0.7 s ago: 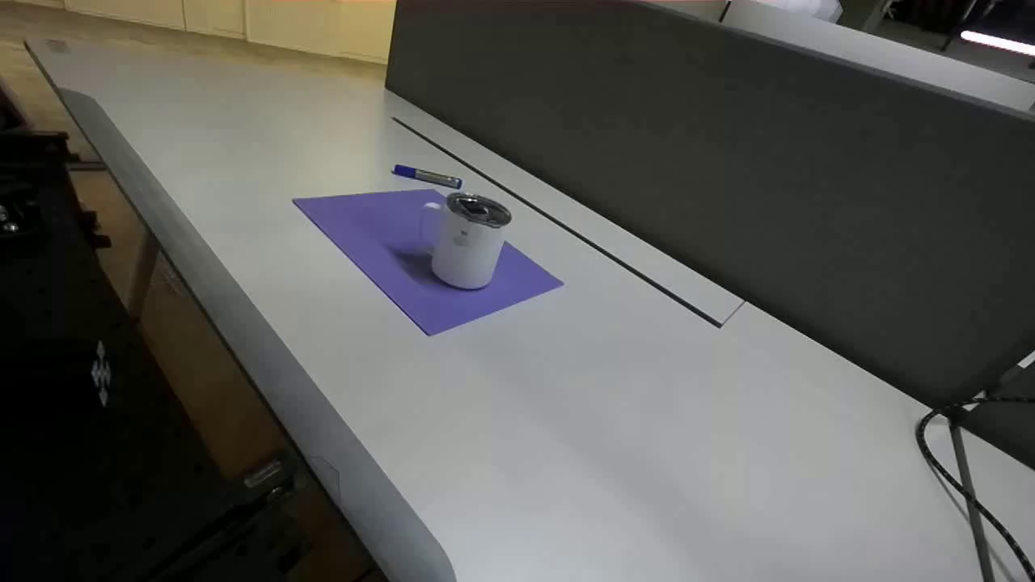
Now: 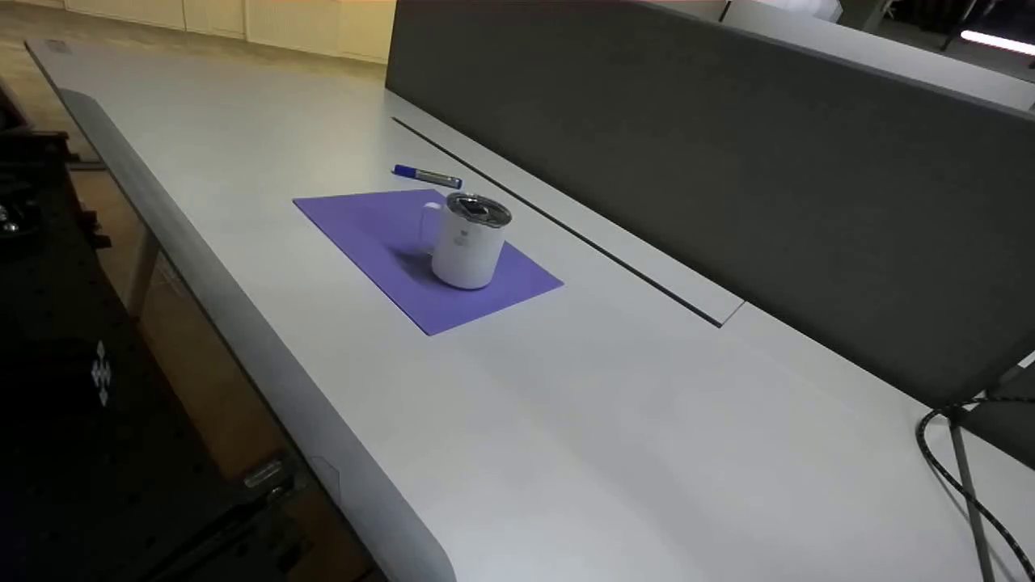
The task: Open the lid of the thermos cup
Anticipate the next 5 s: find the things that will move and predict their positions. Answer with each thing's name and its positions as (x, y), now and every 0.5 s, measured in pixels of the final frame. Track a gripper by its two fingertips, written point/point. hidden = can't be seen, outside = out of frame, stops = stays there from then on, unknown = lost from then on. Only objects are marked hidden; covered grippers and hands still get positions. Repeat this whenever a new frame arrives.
black robot gripper: outside (537, 18)/(587, 23) (521, 80)/(542, 83) (506, 114)/(515, 116) (493, 142)/(501, 143) (478, 177)/(486, 179) (469, 204)/(477, 205) (473, 208)/(481, 210) (481, 213)/(489, 214) (474, 210)/(482, 212) (477, 205)/(486, 207)

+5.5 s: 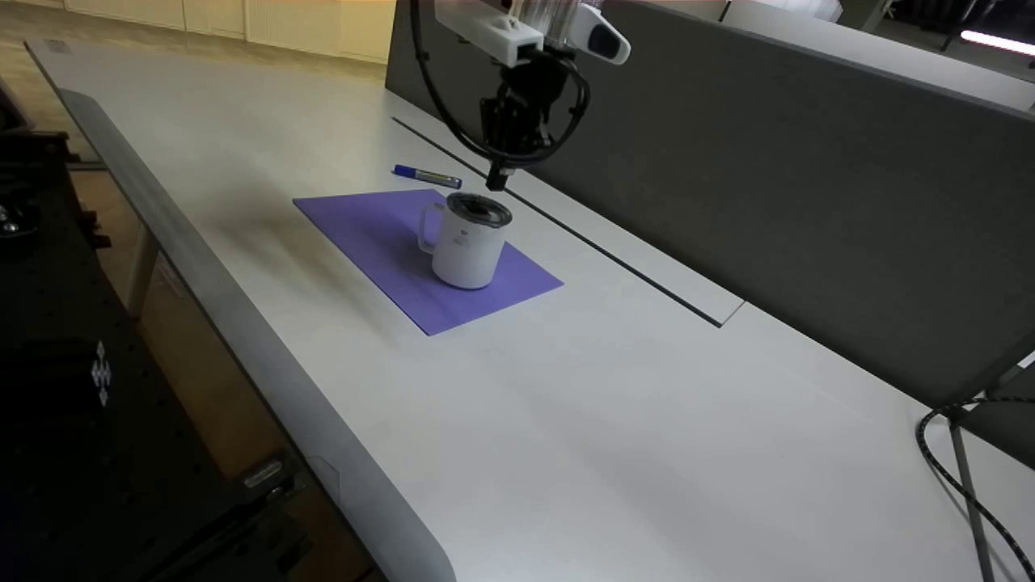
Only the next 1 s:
black robot gripper: (490, 188)/(498, 189) (496, 163)/(522, 178) (502, 138)/(547, 166)

